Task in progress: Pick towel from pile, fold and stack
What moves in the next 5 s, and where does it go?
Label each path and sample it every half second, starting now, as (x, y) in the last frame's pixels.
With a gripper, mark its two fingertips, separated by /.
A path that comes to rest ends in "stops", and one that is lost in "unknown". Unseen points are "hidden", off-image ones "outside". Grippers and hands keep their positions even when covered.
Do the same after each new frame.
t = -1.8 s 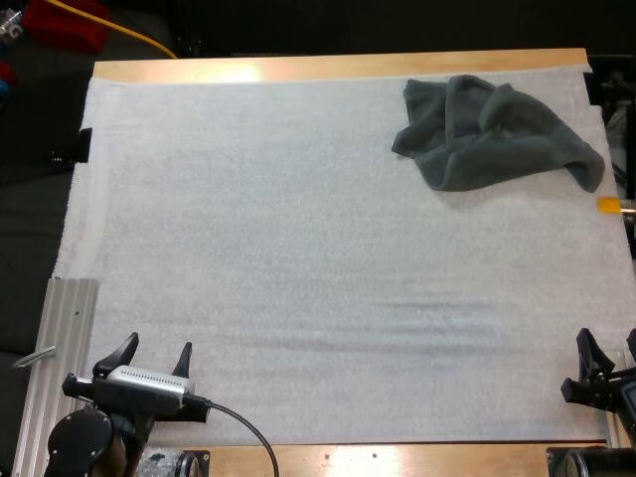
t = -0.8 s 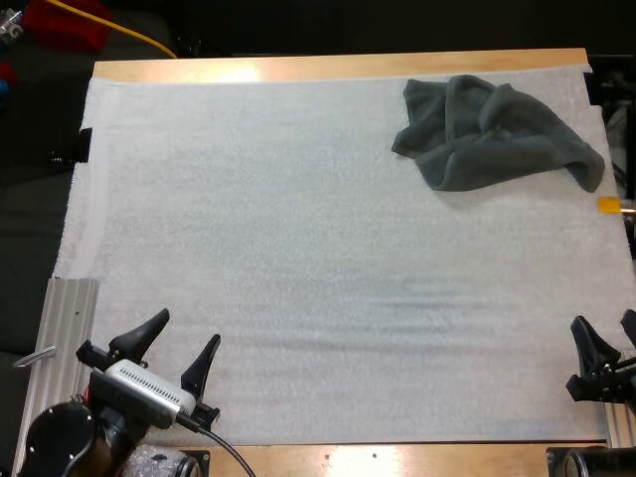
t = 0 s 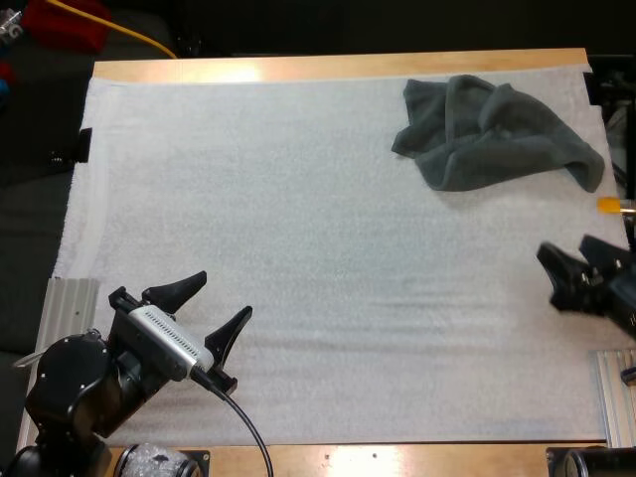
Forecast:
dark grey towel: (512, 145) (512, 145) (512, 145) (512, 145) (512, 145) (496, 147) (481, 148) (437, 167) (359, 224) (327, 267) (317, 216)
robot's right gripper: (542, 250)/(587, 233) (491, 180)/(534, 172) (460, 145)/(499, 147) (447, 154)/(483, 158) (444, 163)/(479, 166) (464, 175)/(465, 175) (461, 126)/(462, 126) (437, 92)/(438, 91) (345, 177)/(345, 176) (347, 188)/(347, 187) (322, 151)/(323, 151)

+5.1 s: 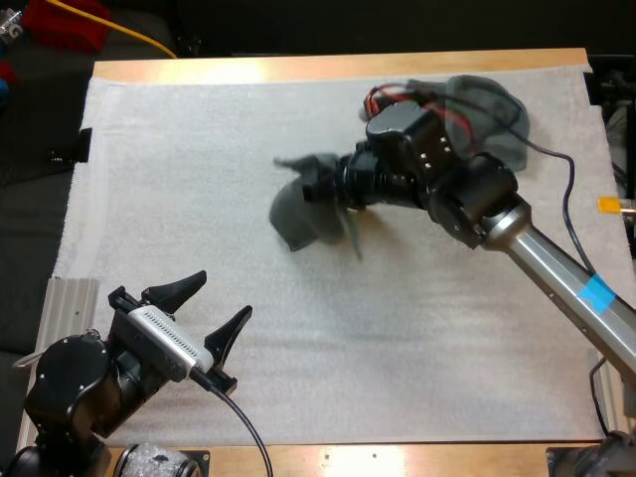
dark grey towel: (315, 205) (346, 213) (380, 213) (387, 214) stops
robot's left gripper: (205, 281)/(245, 308) (205, 281)/(245, 308) (204, 279)/(245, 306) (204, 277)/(245, 304) (203, 277)/(244, 304) (208, 273)/(248, 294) (243, 288)/(277, 300) (259, 298)/(290, 307) (263, 301)/(292, 310) stops
robot's right gripper: (329, 166)/(330, 166) (398, 177)/(398, 177) (465, 193)/(471, 191) (442, 193)/(490, 168) (432, 203)/(485, 173) (453, 258)/(507, 234) (463, 286)/(516, 264) (463, 284)/(515, 268) (467, 270)/(511, 264) (446, 268)/(483, 263) (447, 264)/(469, 263)

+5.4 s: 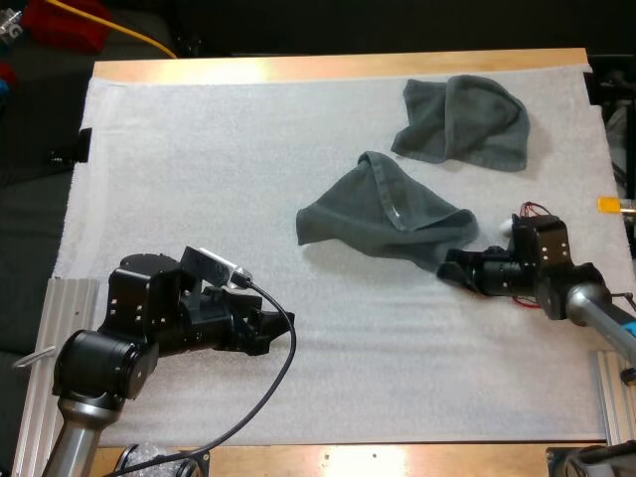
dark grey towel: (387, 217) (376, 236) (392, 280) (396, 283) (396, 283) (396, 283) (396, 283) (396, 283) (398, 283) (395, 282) (387, 277)
robot's left gripper: (263, 303)/(292, 311) (263, 303)/(292, 311) (264, 300)/(293, 308) (276, 293)/(305, 294) (291, 281)/(319, 278) (296, 294)/(323, 289) (304, 291)/(330, 284) (319, 296)/(346, 290) (330, 290)/(351, 285) (329, 294)/(330, 294) (301, 244)/(302, 244)
robot's right gripper: (447, 269)/(448, 269) (418, 295)/(418, 295) (455, 346)/(456, 346) (470, 355)/(470, 354) (470, 355)/(470, 354) (470, 355)/(470, 354) (470, 355)/(470, 354) (471, 353)/(472, 353) (471, 353)/(472, 353) (469, 348)/(470, 348) (476, 283)/(477, 283)

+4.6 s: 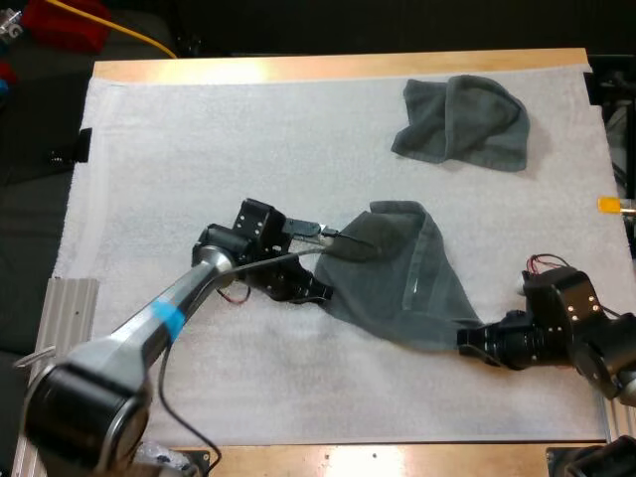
dark grey towel: (394, 281) (385, 276) (381, 302) (376, 327) (369, 340) (364, 357) (362, 365) (364, 371) (361, 333) (359, 307) (358, 300)
robot's left gripper: (324, 288)/(325, 288) (298, 239)/(299, 239) (306, 271)/(307, 271) (271, 294)/(272, 294) (269, 289)/(270, 290) (268, 290)/(269, 290) (269, 334)/(269, 334) (277, 336)/(278, 336) (283, 261)/(284, 261) (289, 228)/(290, 228) (280, 218)/(280, 218)
robot's right gripper: (467, 342)/(468, 342) (477, 273)/(477, 273) (460, 286)/(461, 286) (477, 327)/(477, 327) (467, 326)/(468, 326) (436, 355)/(437, 354) (456, 358)/(456, 357) (447, 346)/(448, 345) (405, 291)/(406, 291) (409, 253)/(410, 253) (417, 228)/(417, 228)

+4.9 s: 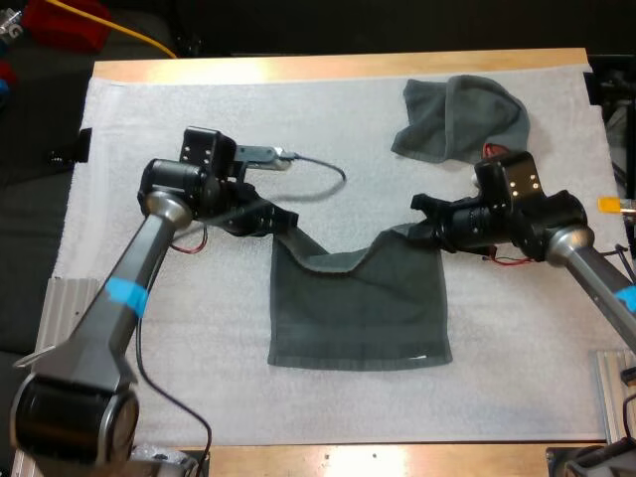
robot's left gripper: (282, 217)/(282, 217) (268, 214)/(268, 214) (261, 207)/(287, 190) (243, 195)/(274, 187) (220, 225)/(256, 221) (213, 305)/(249, 303) (205, 351)/(242, 351) stops
robot's right gripper: (417, 229)/(418, 229) (420, 214)/(421, 215) (403, 189)/(431, 200) (426, 198)/(462, 195) (456, 242)/(496, 234) (488, 293)/(529, 280) (521, 348)/(565, 333) (504, 352)/(545, 340) (461, 343)/(494, 340) (444, 336)/(475, 337) (431, 346)/(459, 350)

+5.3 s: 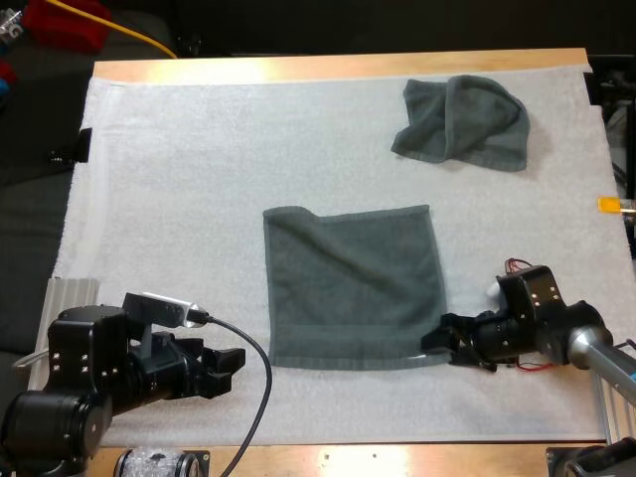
dark grey towel: (356, 289) (356, 289) (356, 289) (356, 289) (356, 289) (356, 289) (356, 289) (355, 296) (356, 306) (358, 300) (354, 286)
robot's left gripper: (203, 346)/(241, 347) (204, 342)/(241, 343) (226, 330)/(259, 324) (247, 332)/(277, 321) (258, 345)/(285, 331) (288, 353)/(315, 342) (294, 353)/(302, 350) (291, 358)/(291, 358) (281, 374)/(281, 374) (291, 332)/(292, 332) (290, 287)/(290, 287)
robot's right gripper: (428, 347)/(454, 350) (446, 347)/(448, 347) (446, 347)/(447, 347) (446, 347)/(448, 347) (446, 347)/(448, 347) (446, 347)/(448, 347) (446, 347)/(448, 347) (448, 337)/(449, 337) (457, 352)/(458, 352) (443, 313)/(444, 314) (427, 269)/(428, 269)

